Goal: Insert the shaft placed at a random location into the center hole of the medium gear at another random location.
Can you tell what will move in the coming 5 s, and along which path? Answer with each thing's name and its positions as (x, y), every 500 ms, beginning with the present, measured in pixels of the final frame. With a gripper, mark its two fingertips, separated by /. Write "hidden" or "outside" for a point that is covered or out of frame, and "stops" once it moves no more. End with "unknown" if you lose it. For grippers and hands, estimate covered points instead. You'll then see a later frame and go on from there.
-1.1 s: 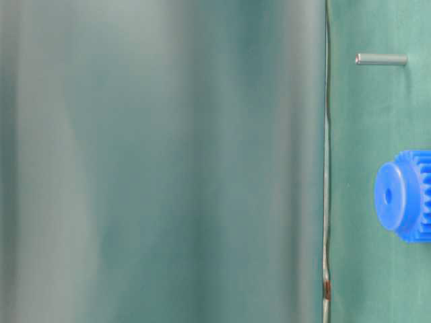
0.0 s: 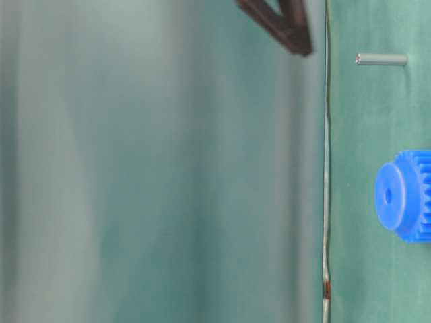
metal shaft: (382, 59) (382, 59) (382, 59) (375, 62) (346, 69) (329, 89) (340, 130) (351, 171) (365, 196) (381, 196) (393, 196)
black robot gripper: (308, 54)/(297, 52) (339, 61)/(331, 59) (370, 69)/(366, 65) (361, 71)/(358, 67) (332, 77)/(329, 74) (314, 97)/(311, 94) (323, 139)/(320, 135) (333, 180)/(330, 175) (345, 206)/(342, 201) (361, 207)/(358, 202) (373, 207)/(370, 202)

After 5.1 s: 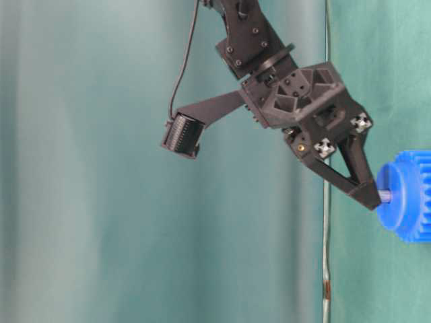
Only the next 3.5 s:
metal shaft: (395, 196) (405, 196) (409, 196) stops
black robot gripper: (376, 207)/(372, 203) (384, 208)/(381, 203) (388, 209)/(377, 201) (357, 210)/(345, 201) (326, 212)/(313, 200) (278, 185)/(271, 174) (257, 130)/(251, 123) (253, 97)/(247, 93)

